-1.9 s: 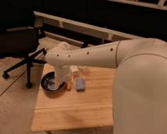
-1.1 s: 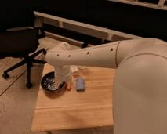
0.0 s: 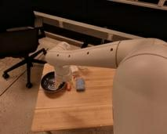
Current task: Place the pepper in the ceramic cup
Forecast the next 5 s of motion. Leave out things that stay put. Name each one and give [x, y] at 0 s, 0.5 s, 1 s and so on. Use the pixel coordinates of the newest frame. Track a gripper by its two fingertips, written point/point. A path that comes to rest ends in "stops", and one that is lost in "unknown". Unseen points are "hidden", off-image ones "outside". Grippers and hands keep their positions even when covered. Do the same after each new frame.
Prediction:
robot's right gripper: [58, 90]/[74, 88] [58, 87]/[74, 85] [61, 78]/[76, 76] [64, 76]/[79, 75] [72, 74]/[86, 74] [72, 75]/[85, 75] [73, 75]/[85, 75] [67, 76]/[79, 75] [64, 77]/[77, 75] [67, 75]/[81, 74] [71, 76]/[77, 76]

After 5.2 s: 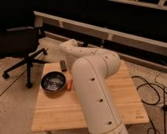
red chili pepper: [70, 83] [70, 83] [70, 83] [70, 83] [70, 83] [70, 83] hidden hidden [70, 61] [73, 57] [79, 51]
robot's right gripper: [72, 77]/[74, 77] [66, 79]/[74, 78] [65, 81]/[75, 80] [65, 80]/[76, 79] [64, 81]/[75, 79] [65, 82]/[74, 81] [69, 80]/[71, 80] [68, 66]/[68, 66] [67, 59]/[68, 59] [72, 54]/[73, 54] [77, 48]/[78, 48]

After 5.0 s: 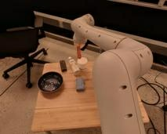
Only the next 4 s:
red chili pepper: [79, 51] [80, 52] [80, 52] [81, 53] [81, 55] [81, 56] [80, 57] [81, 58] [81, 59]
robot's right gripper: [77, 48]/[78, 48] [81, 47]/[82, 48] [78, 49]/[79, 49] [79, 51]/[80, 51] [79, 53]/[80, 53] [79, 54]/[80, 54] [75, 55]/[82, 55] [74, 55]/[84, 55] [73, 54]/[84, 54]

